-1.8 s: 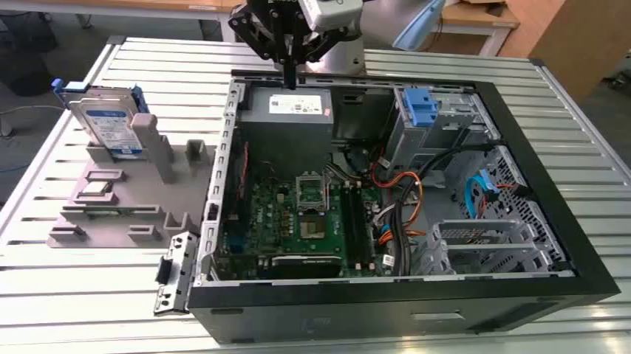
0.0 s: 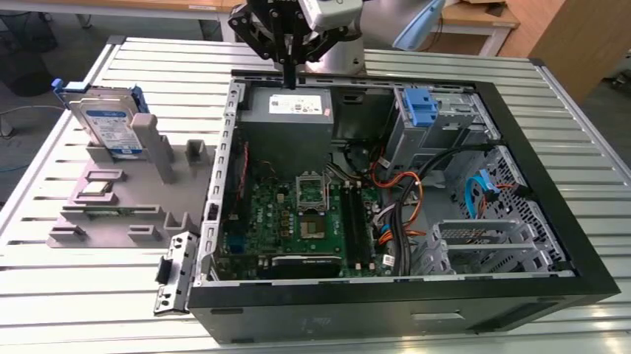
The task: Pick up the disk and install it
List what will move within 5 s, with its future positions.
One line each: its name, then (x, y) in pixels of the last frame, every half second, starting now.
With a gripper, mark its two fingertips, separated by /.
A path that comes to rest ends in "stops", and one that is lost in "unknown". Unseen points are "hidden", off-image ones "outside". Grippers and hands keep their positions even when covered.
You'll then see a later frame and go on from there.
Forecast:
gripper: (291, 87)/(291, 87) (283, 88)/(283, 88) (269, 90)/(269, 90) (258, 92)/(258, 92) (257, 92)/(257, 92) (257, 92)/(257, 92) (253, 93)/(253, 93) (252, 93)/(252, 93) (250, 93)/(250, 93) (248, 93)/(248, 93) (243, 93)/(243, 93)

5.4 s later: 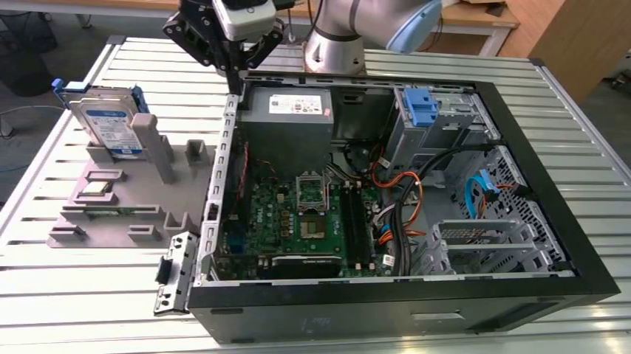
gripper: (239, 93)/(238, 93) (235, 93)/(235, 93) (234, 94)/(234, 94) (231, 94)/(231, 94) (229, 94)/(229, 94) (227, 94)/(227, 94) (226, 94)/(226, 94) (225, 94)/(225, 94) (225, 94)/(224, 94) (224, 94)/(224, 94) (218, 94)/(218, 94)

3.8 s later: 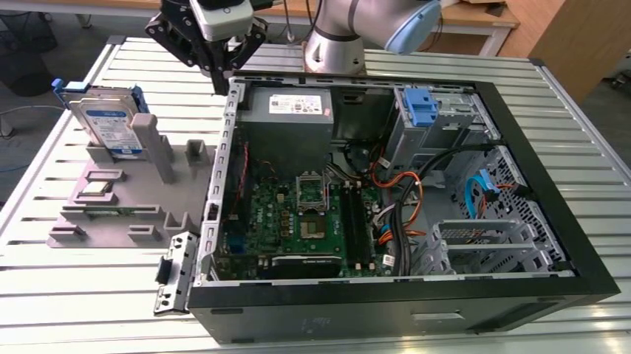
gripper: (225, 94)/(224, 94) (225, 94)/(224, 94) (221, 94)/(221, 94) (215, 94)/(215, 94) (209, 94)/(209, 94) (202, 94)/(202, 94) (195, 94)/(195, 94) (193, 94)/(193, 94) (192, 94)/(192, 94) (192, 94)/(192, 94) (187, 95)/(187, 95)

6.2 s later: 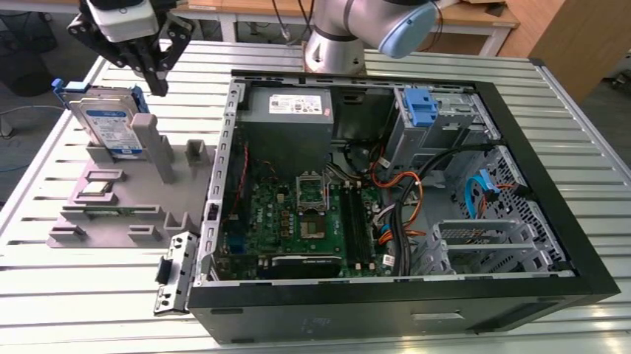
gripper: (163, 95)/(163, 95) (153, 96)/(153, 96) (144, 96)/(143, 96) (136, 96)/(136, 96) (131, 96)/(131, 96) (131, 96)/(131, 96) (130, 96)/(130, 96) (127, 97)/(127, 97) (126, 97)/(126, 97) (122, 98)/(122, 98) (118, 99)/(118, 99)

